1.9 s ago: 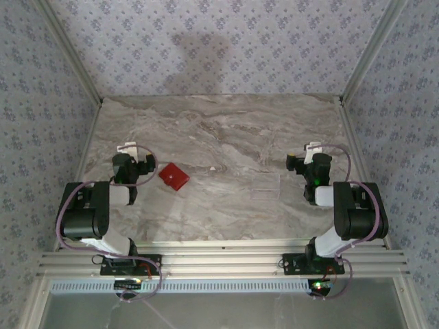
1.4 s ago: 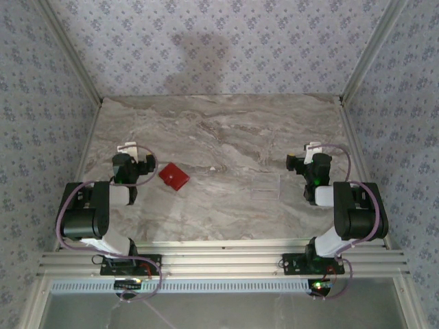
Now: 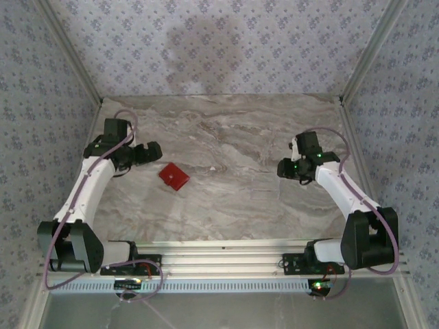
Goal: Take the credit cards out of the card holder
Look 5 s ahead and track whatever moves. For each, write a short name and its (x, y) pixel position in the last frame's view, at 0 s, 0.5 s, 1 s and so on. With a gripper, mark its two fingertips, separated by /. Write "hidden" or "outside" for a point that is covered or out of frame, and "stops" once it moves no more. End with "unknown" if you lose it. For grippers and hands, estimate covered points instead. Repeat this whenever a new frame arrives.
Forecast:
red card holder: (174, 176) (174, 176) (174, 176) (174, 176) (174, 176) (174, 176) (174, 176) (174, 176) (174, 176) (178, 179) (199, 190)
clear acrylic card stand: (265, 186) (265, 184) (264, 182) (251, 169) (231, 157) (228, 158) stops
robot's left gripper: (135, 162)/(157, 154) (132, 172)/(156, 166) (132, 173)/(156, 167) (132, 174)/(156, 168) (134, 175)/(157, 169) (134, 175)/(158, 170) (141, 178)/(164, 173) (150, 173)/(172, 164) (158, 179)/(177, 166) (162, 179)/(179, 170) (187, 184)/(204, 181)
robot's right gripper: (281, 172)/(290, 173) (277, 178)/(282, 179) (279, 177)/(280, 177) (264, 158)/(265, 158) (243, 149)/(243, 149) (241, 150)/(243, 150) (239, 145)/(245, 146) (242, 153)/(249, 153) (244, 154)/(253, 154) (246, 156)/(255, 156) (250, 161)/(260, 161)

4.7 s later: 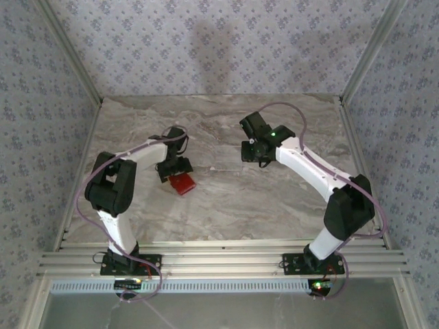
red card holder: (180, 181) (212, 196) (229, 204) stops
robot's left gripper: (170, 179)/(186, 173) (202, 187)/(219, 188) (219, 195)/(238, 199) (217, 191)/(234, 194) (213, 206)/(225, 207) (216, 204)/(228, 205) (218, 203)/(229, 204) (219, 203)/(226, 204) (220, 201)/(224, 202) (209, 198)/(211, 198) (200, 201)/(203, 201)
robot's right gripper: (247, 156)/(256, 156) (253, 165)/(263, 165) (262, 167)/(271, 167) (258, 181)/(269, 182) (240, 195)/(249, 198) (235, 198)/(240, 201) (236, 199)/(237, 200) stops

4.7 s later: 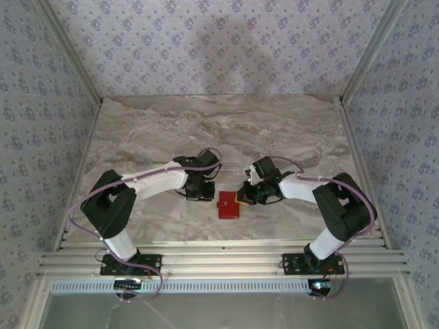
robot's left gripper: (205, 199)/(207, 199) (199, 201)/(203, 201) (212, 197)/(219, 197) (222, 203)/(232, 204) (222, 203)/(230, 204) (225, 202)/(226, 202) (210, 199)/(210, 200) (209, 203)/(209, 203) stops
robot's right gripper: (237, 201)/(237, 201) (238, 201)/(239, 202) (241, 203)/(241, 203) (240, 201)/(240, 201) (240, 201)/(240, 201) (240, 201)/(240, 201) (240, 200)/(241, 200) (238, 198)/(248, 200) (226, 196)/(248, 196) (227, 203)/(250, 202) (229, 202)/(251, 200)

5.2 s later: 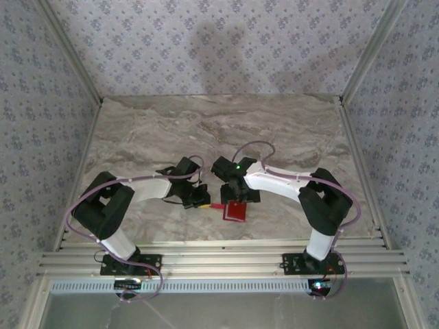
red card holder: (235, 208) (230, 207) (226, 206) (224, 204) (219, 203) (218, 203) (216, 202) (213, 203) (210, 203) stops
robot's left gripper: (209, 204)/(209, 204) (201, 202)/(201, 202) (194, 198)/(194, 198) (199, 190)/(199, 190) (215, 188)/(215, 188) (213, 188)/(213, 188) (185, 190)/(186, 189) (175, 201)/(175, 201) (169, 197)/(175, 197) (195, 192)/(196, 191) (198, 204)/(198, 203)
robot's right gripper: (230, 200)/(251, 199) (243, 202)/(257, 202) (238, 203)/(250, 204) (235, 204)/(250, 205) (245, 200)/(261, 202) (240, 196)/(255, 199) (226, 195)/(238, 197) (221, 197)/(232, 198) (219, 198)/(230, 199) (219, 199)/(230, 199) (218, 196)/(226, 197)

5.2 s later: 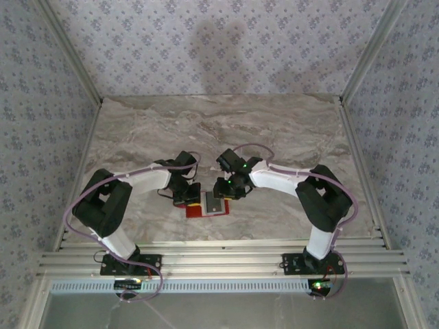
robot's left gripper: (198, 204)/(198, 204) (198, 203)/(198, 203) (201, 193)/(205, 192) (203, 198)/(208, 196) (206, 199)/(211, 197) (207, 199)/(211, 197) (206, 200)/(211, 198) (208, 200)/(212, 198) stops

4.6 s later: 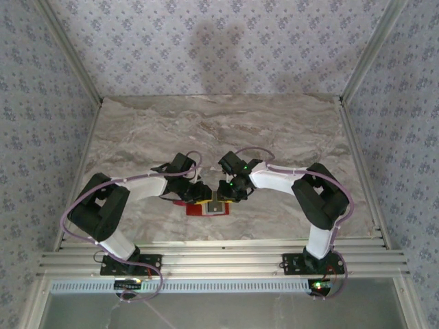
black credit card: (215, 202) (215, 202) (213, 202) (213, 202) (212, 202) (212, 202) (210, 200) (205, 202) (200, 193) (207, 184) (215, 170)
robot's left gripper: (208, 201)/(212, 199) (210, 202)/(214, 200) (204, 202)/(210, 201) (203, 197)/(208, 195) (204, 201)/(208, 200) (206, 201)/(208, 199) (205, 198)/(206, 198) (200, 199)/(200, 199) (196, 192)/(196, 192) (200, 179)/(200, 180) (212, 170)/(212, 171)
robot's right gripper: (221, 200)/(226, 201) (221, 200)/(226, 201) (220, 200)/(227, 201) (221, 201)/(227, 201) (221, 201)/(227, 201) (221, 201)/(227, 201) (222, 200)/(227, 201) (222, 200)/(227, 201) (222, 198)/(229, 199) (234, 186)/(243, 188) (260, 179)/(270, 182)

